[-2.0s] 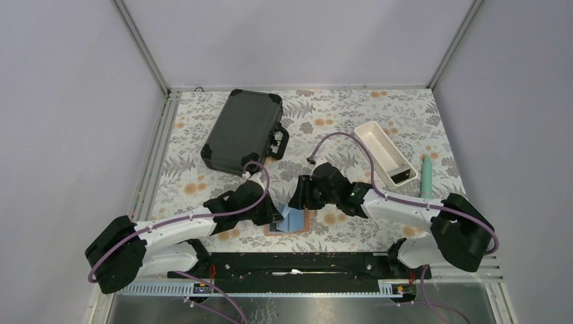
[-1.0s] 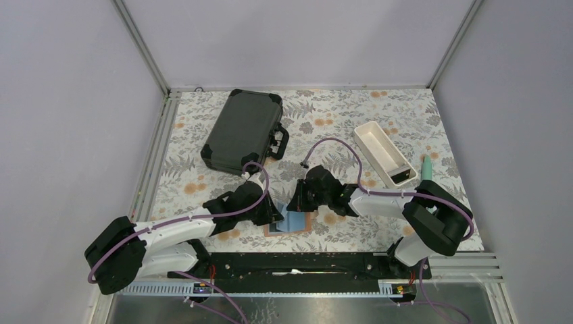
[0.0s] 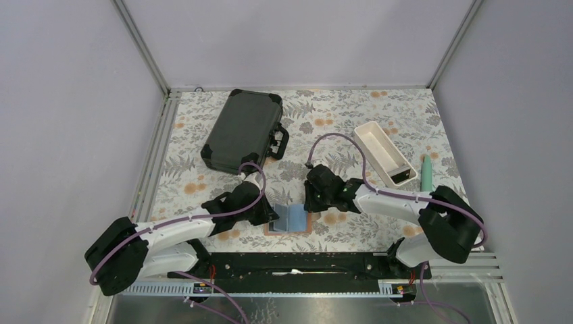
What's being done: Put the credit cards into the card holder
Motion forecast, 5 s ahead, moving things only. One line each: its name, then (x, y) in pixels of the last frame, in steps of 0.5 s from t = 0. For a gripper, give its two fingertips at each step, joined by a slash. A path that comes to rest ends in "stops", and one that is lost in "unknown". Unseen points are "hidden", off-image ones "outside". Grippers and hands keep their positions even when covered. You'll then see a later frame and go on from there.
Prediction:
robot's left gripper: (278, 217)/(278, 217) (266, 217)/(275, 215) (241, 191)/(264, 186) (199, 159)/(227, 154) (198, 164)/(225, 160) stops
robot's right gripper: (305, 208)/(307, 207) (303, 197)/(316, 194) (325, 172)/(348, 173) (382, 152)/(402, 163) (392, 159)/(407, 171) stops

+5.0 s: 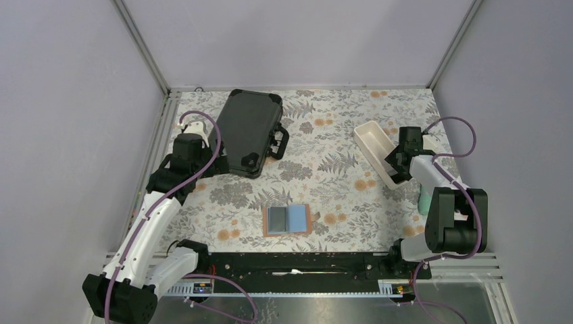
black credit card: (401, 175) (401, 175) (401, 175) (399, 173) (398, 172) (396, 170) (395, 169) (395, 168) (388, 163) (339, 178) (304, 201)
robot's left gripper: (199, 166)/(227, 162) (200, 166)/(227, 162) (200, 166)/(228, 162) (200, 167)/(228, 162) (201, 167)/(228, 163) (201, 167)/(229, 163) (202, 167)/(229, 163) (203, 166)/(230, 162) (225, 176)/(249, 171) (252, 211)/(272, 203) (260, 213)/(276, 205)
robot's right gripper: (393, 163)/(404, 173) (391, 162)/(404, 174) (391, 162)/(404, 174) (392, 160)/(402, 170) (394, 159)/(402, 166) (397, 161)/(401, 164) (401, 161)/(401, 162) (407, 163)/(407, 163) (407, 154)/(407, 154) (335, 175)/(335, 175) (301, 200)/(301, 200)

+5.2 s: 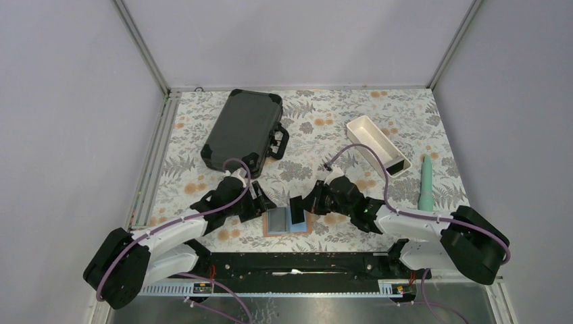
black credit card: (296, 209) (294, 215) (293, 216) (294, 216) (294, 216) (294, 217) (294, 218) (293, 219) (289, 219) (285, 220) (283, 220)
robot's right gripper: (299, 204)/(299, 204) (296, 209)/(296, 209) (296, 210)/(296, 210) (296, 211)/(296, 211) (298, 209)/(298, 209) (298, 212)/(298, 212) (298, 213)/(298, 213) (296, 214)/(296, 214) (293, 216)/(293, 216) (285, 214)/(287, 215) (286, 214)/(293, 216)

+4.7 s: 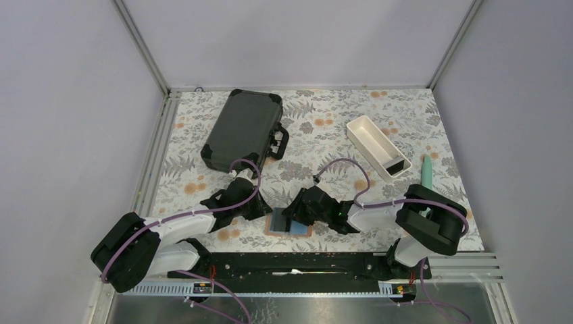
black credit card: (284, 220) (282, 220) (280, 221) (277, 223) (276, 224) stops
robot's left gripper: (269, 212)/(271, 211) (269, 212)/(271, 212) (267, 214)/(268, 213) (265, 215)/(266, 215) (263, 216)/(264, 215) (262, 217)/(263, 216) (261, 218)/(261, 218) (260, 219)/(261, 218) (259, 219)/(260, 218) (258, 219)/(259, 218) (240, 217)/(262, 209)
robot's right gripper: (283, 212)/(289, 215) (286, 214)/(291, 216) (283, 215)/(289, 217) (281, 218)/(286, 220) (282, 219)/(283, 219) (280, 216)/(285, 217) (280, 215)/(286, 216) (284, 224)/(287, 225) (280, 228)/(280, 228) (278, 226)/(280, 227) (296, 188)/(319, 191)

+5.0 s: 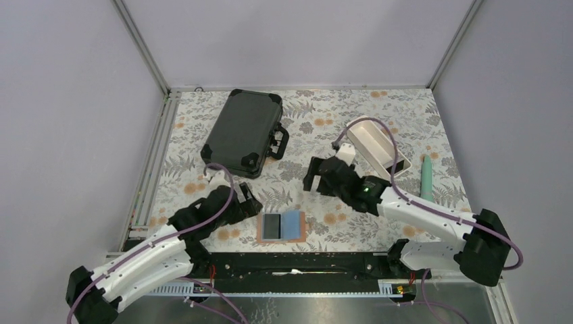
robot's left gripper: (238, 213)/(260, 205) (203, 171)/(229, 163) (193, 169)/(220, 162) stops
robot's right gripper: (304, 181)/(328, 184) (360, 150)/(383, 159) (382, 146)/(399, 158) (385, 155)/(399, 166) (387, 157)/(399, 168) (388, 154)/(400, 164) (391, 151)/(400, 159) (392, 153)/(399, 160) (391, 157)/(401, 166) (389, 160)/(398, 168) (396, 155)/(400, 159)

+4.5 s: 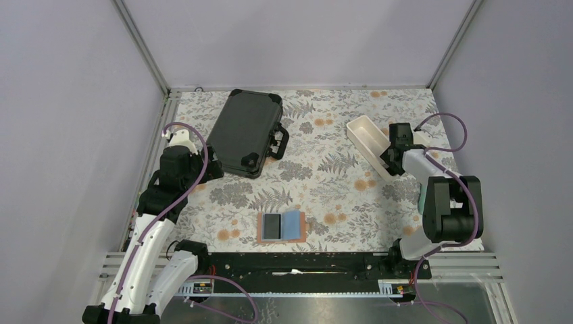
black credit card with gold chip: (395, 166) (394, 166) (394, 165) (391, 164) (390, 163) (388, 162) (345, 168) (303, 173) (288, 188) (276, 204) (271, 221)
robot's left gripper: (193, 169)/(220, 163) (193, 169)/(220, 163) (193, 169)/(220, 163) (193, 169)/(220, 163) (194, 169)/(221, 163) (199, 169)/(226, 163) (253, 173)/(269, 172) (283, 178)/(289, 180) (291, 178)/(291, 178) (277, 195)/(278, 195) (270, 222)/(271, 222)
robot's right gripper: (389, 160)/(398, 168) (396, 155)/(400, 159) (398, 157)/(398, 157) (399, 159)/(399, 159) (405, 158)/(405, 158) (402, 146)/(402, 146) (341, 150)/(341, 150) (307, 162)/(307, 162) (297, 168)/(297, 168) (305, 183)/(316, 184) (300, 218)/(310, 219)

